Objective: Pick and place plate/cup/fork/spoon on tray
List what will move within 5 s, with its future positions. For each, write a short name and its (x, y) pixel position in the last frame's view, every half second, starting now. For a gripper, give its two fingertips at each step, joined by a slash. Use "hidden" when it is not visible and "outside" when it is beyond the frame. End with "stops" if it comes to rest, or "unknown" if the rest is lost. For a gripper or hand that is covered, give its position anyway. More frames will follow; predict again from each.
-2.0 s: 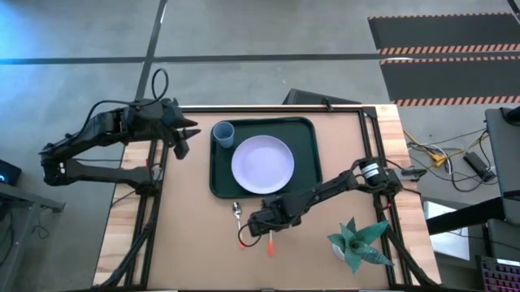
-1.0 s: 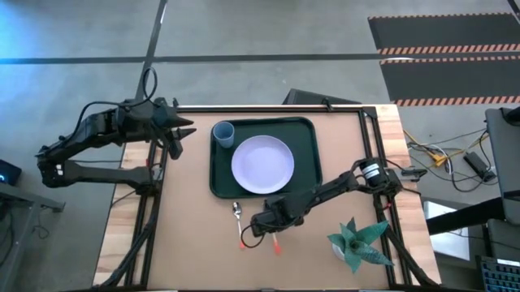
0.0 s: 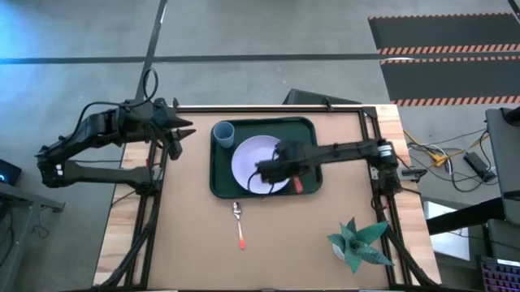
orange-handled fork: (292, 168) (298, 165) (305, 162) stops
robot's left gripper: (191, 122)/(193, 127) (190, 123)/(192, 128) (191, 123)/(193, 128) (191, 122)/(193, 127) (190, 122)/(193, 127) (190, 122)/(192, 127) (190, 122)/(192, 127) (188, 148)/(189, 150) (200, 191)/(200, 191) (221, 219)/(221, 219) (236, 226)/(236, 226)
robot's right gripper: (291, 164)/(291, 164) (308, 157)/(308, 157) (306, 160)/(306, 160) (307, 160)/(307, 160) (305, 164)/(305, 164) (306, 162)/(306, 162) (304, 161)/(305, 161) (303, 150)/(304, 150) (308, 139)/(309, 139) stops

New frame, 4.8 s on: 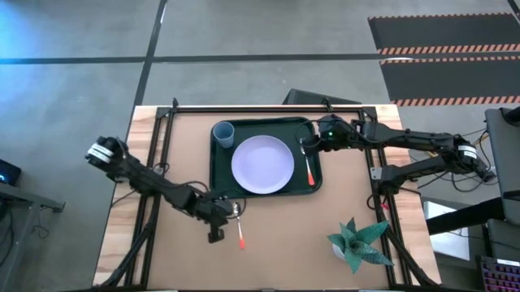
orange-handled spoon: (239, 225) (245, 223) (262, 221) (262, 221) (262, 221) (262, 221) (262, 221) (262, 221) (263, 221) (263, 221) (266, 206)
robot's left gripper: (229, 224)/(229, 224) (245, 220)/(245, 220) (263, 216)/(263, 216) (262, 210)/(262, 210) (233, 190)/(233, 190) (217, 188)/(217, 188) (210, 186)/(210, 186) (205, 186)/(205, 186) stops
robot's right gripper: (307, 142)/(308, 142) (307, 142)/(308, 142) (308, 141)/(309, 141) (306, 160)/(306, 160) (282, 214)/(282, 213) (269, 224)/(270, 224) (259, 224)/(266, 220) (258, 223)/(267, 220) (256, 225)/(265, 222) (263, 223)/(264, 223) (248, 211)/(248, 211)

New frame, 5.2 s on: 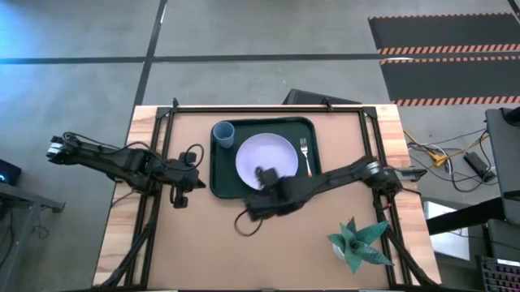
orange-handled spoon: (270, 195) (293, 173) (299, 168) (301, 163) stops
lavender plate: (266, 162) (266, 162) (266, 162) (266, 162) (265, 162) (261, 163) (261, 163) (261, 163) (261, 163) (256, 163) (254, 163)
robot's right gripper: (266, 193)/(266, 192) (297, 168)/(297, 168) (299, 170)/(300, 170) (301, 165)/(301, 165) (300, 166)/(300, 166) (294, 167)/(294, 166) (297, 165)/(297, 165) (297, 165)/(297, 165) (296, 165)/(298, 165) (287, 154)/(288, 154) (284, 147)/(284, 147)

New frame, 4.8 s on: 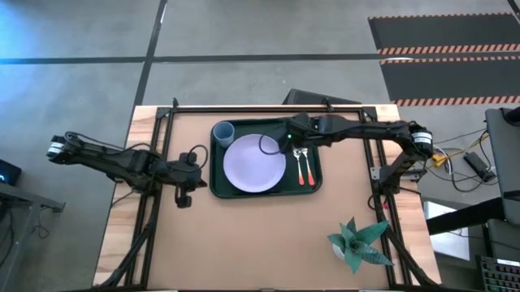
orange-handled fork: (307, 161) (307, 161) (307, 161) (307, 161) (307, 161) (307, 161) (307, 162) (306, 169) (304, 181) (301, 188) (301, 188)
orange-handled spoon: (298, 164) (298, 164) (298, 164) (298, 164) (298, 164) (298, 164) (299, 165) (298, 172) (295, 183) (292, 190) (292, 190)
lavender plate: (254, 163) (254, 163) (256, 163) (258, 164) (258, 164) (258, 164) (258, 164) (257, 171) (253, 180) stops
blue cup: (223, 134) (223, 134) (223, 134) (223, 134) (223, 134) (223, 134) (224, 134) (223, 139) (220, 147) stops
dark green tray: (266, 157) (266, 157) (266, 157) (266, 157) (266, 157) (266, 157) (266, 158) (264, 164) (260, 173) (258, 178) (258, 178)
robot's left gripper: (207, 184)/(207, 184) (209, 180)/(209, 180) (209, 180)/(209, 180) (209, 178)/(209, 178) (209, 177)/(209, 177) (208, 177)/(208, 177) (208, 177)/(208, 177) (208, 177)/(208, 177) (208, 176)/(208, 176) (197, 177)/(197, 177) (204, 178)/(204, 178)
robot's right gripper: (296, 138)/(296, 138) (273, 164)/(273, 164) (281, 170)/(281, 170) (278, 138)/(278, 138) (268, 111)/(269, 111) (256, 110)/(257, 110) (264, 115)/(265, 115) (264, 121)/(264, 121) (264, 133)/(264, 133) (264, 117)/(264, 117) (262, 104)/(262, 104)

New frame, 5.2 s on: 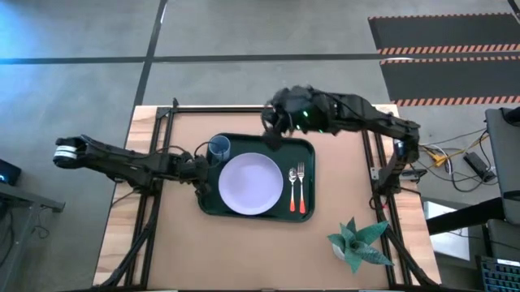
lavender plate: (251, 183) (252, 184) (253, 187) (253, 189) (253, 189) (253, 189) (253, 189) (253, 190) (251, 195) stops
blue cup: (219, 148) (219, 149) (219, 154) (217, 157) stops
dark green tray: (258, 178) (258, 178) (261, 180) (261, 182) (261, 182) (261, 182) (261, 182) (260, 183) (258, 188) stops
robot's left gripper: (207, 176)/(208, 176) (213, 183)/(213, 183) (215, 192)/(215, 192) (216, 192)/(216, 192) (208, 185)/(208, 185) (204, 186)/(204, 186) (202, 187)/(202, 187) (202, 187)/(202, 187) (203, 187)/(203, 187) (204, 188)/(204, 188) (195, 186)/(195, 186)
robot's right gripper: (265, 114)/(265, 113) (266, 131)/(266, 131) (267, 130)/(267, 129) (276, 124)/(276, 124) (294, 133)/(294, 133) (273, 119)/(273, 119) (269, 135)/(270, 135) (270, 136)/(270, 136) (274, 143)/(274, 143) (277, 120)/(277, 120) (291, 103)/(291, 103)

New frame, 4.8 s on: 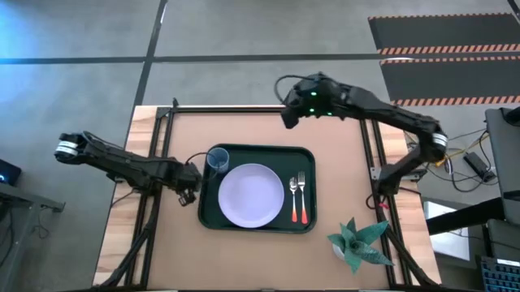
dark green tray: (258, 188) (258, 188) (264, 189) (269, 189) (269, 189) (269, 189) (269, 189) (269, 189) (268, 189) (266, 189) (263, 188)
robot's left gripper: (187, 185)/(187, 185) (195, 188)/(195, 188) (207, 191)/(207, 191) (212, 195)/(212, 195) (207, 192)/(207, 192) (206, 192)/(206, 192) (206, 193)/(206, 193) (203, 195)/(203, 195) (203, 195)/(203, 195) (203, 196)/(203, 196) (200, 192)/(200, 192)
robot's right gripper: (286, 105)/(287, 105) (286, 110)/(287, 110) (285, 112)/(285, 112) (288, 116)/(288, 116) (315, 130)/(315, 130) (330, 166)/(330, 166) (330, 176)/(330, 176) (322, 175)/(322, 175) (324, 179)/(325, 179) (322, 178)/(322, 178) (318, 176)/(319, 176)

